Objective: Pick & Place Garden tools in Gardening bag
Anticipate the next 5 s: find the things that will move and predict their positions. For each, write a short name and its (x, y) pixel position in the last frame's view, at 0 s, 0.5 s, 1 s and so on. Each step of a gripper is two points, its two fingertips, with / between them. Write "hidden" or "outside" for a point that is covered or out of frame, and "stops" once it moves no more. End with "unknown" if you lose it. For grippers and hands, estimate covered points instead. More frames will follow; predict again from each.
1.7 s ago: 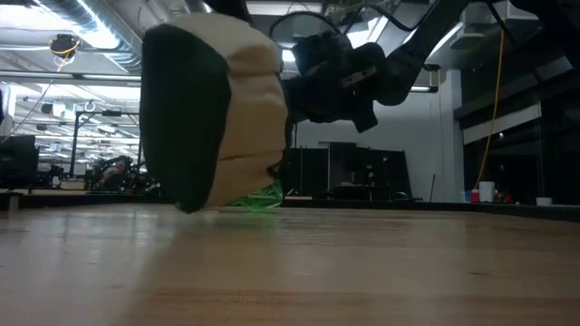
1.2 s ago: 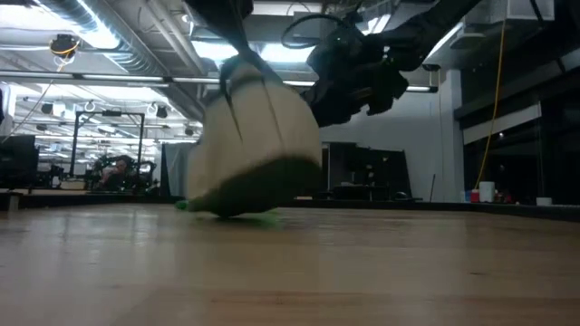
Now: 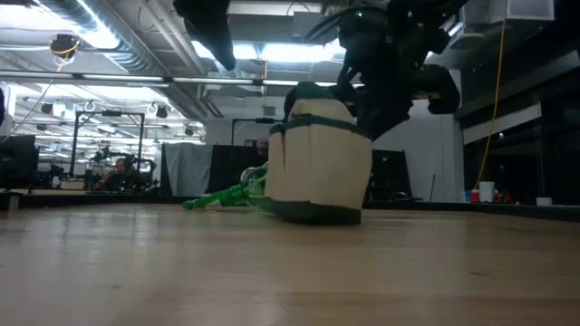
green spray bottle: (242, 190) (242, 190) (242, 190) (242, 190) (242, 190) (242, 190) (244, 190) (239, 183) (243, 143) (282, 64) (339, 5)
robot's left gripper: (229, 67)/(229, 63) (233, 79)/(235, 76) (236, 93)/(238, 91) (236, 137)/(236, 137) (220, 176)/(215, 177) (217, 184)/(213, 185) (219, 195)/(215, 197) (220, 199)/(219, 200) (228, 159)/(228, 160) (274, 78)/(273, 79) outside
robot's right gripper: (357, 147)/(357, 147) (367, 147)/(355, 148) (388, 99)/(365, 106) (415, 78)/(397, 88) (413, 102)/(396, 109) (413, 102)/(396, 110) (413, 101)/(395, 109) (412, 101)/(395, 108) (404, 95)/(388, 102) (360, 53)/(353, 61) (349, 16)/(344, 29)

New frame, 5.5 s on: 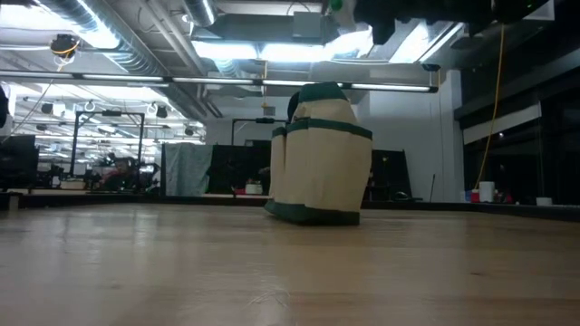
green spray bottle: (343, 1) (343, 3) (345, 28) (344, 44) (341, 39) (343, 23) (330, 9) (329, 7) (327, 6) (324, 10) (327, 43)
robot's left gripper: outside outside outside (300, 26)/(310, 3) (308, 42)/(319, 20) (340, 34)/(341, 13) (321, 30)/(308, 8) (331, 3)/outside outside outside (297, 16)/(295, 12)
robot's right gripper: outside/(341, 3) outside (341, 63)/(338, 53) (344, 87)/(336, 69) (336, 67)/(329, 46) (332, 50)/(327, 26) outside outside outside (348, 20)/outside (391, 74)/(382, 64)

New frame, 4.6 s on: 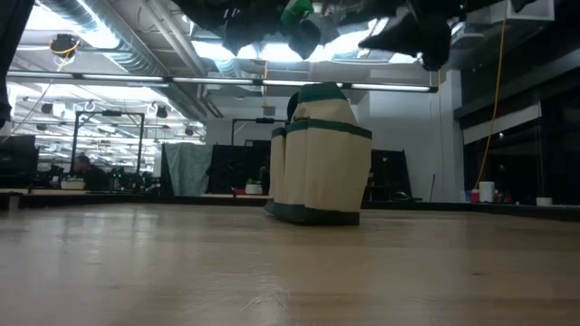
beige and green canvas gardening bag: (321, 156) (321, 156) (315, 155) (298, 154) (284, 152) (302, 153) (306, 153) stops
green spray bottle: (324, 11) (328, 52) (312, 75) (284, 98) (267, 114) (283, 115) (287, 115) stops
robot's left gripper: outside (291, 30)/(290, 27) (279, 49)/(278, 47) (256, 50)/(255, 48) (248, 90)/(246, 89) (273, 75)/(268, 69) (293, 5)/outside outside (195, 7)/outside stops
robot's right gripper: (357, 43)/(348, 17) (394, 80)/(386, 72) (391, 97)/(390, 96) (384, 105)/(382, 106) (382, 102)/(380, 104) (385, 105)/(382, 107) (393, 105)/(386, 110) (413, 94)/(408, 102) (417, 66)/(409, 75) (416, 62)/(408, 69) (416, 63)/(408, 69)

